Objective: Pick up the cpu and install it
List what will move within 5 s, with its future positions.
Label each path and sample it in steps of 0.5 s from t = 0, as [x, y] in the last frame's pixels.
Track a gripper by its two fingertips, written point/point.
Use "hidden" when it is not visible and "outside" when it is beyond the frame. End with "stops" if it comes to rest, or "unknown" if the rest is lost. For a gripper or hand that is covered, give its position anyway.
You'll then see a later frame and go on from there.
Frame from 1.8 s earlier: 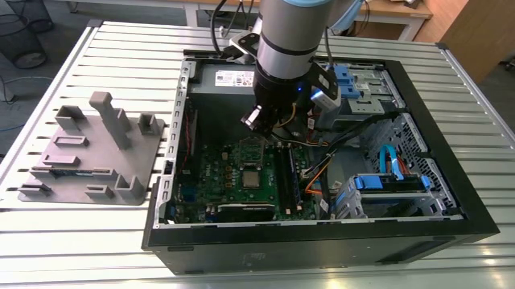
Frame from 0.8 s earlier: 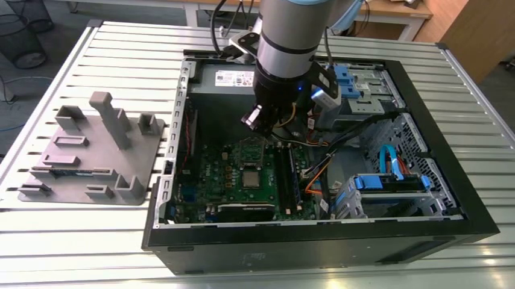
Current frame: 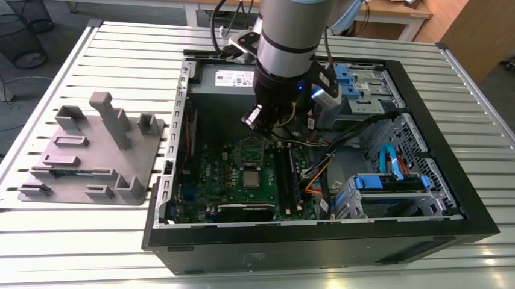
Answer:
gripper: [267, 136]/[267, 137] [267, 136]/[267, 136] [267, 136]/[267, 136] [267, 136]/[267, 136] [267, 137]/[267, 137] [267, 139]/[267, 139] [267, 141]/[267, 141] [267, 144]/[267, 144] [268, 146]/[267, 146] [268, 149]/[268, 149] [268, 152]/[268, 152]

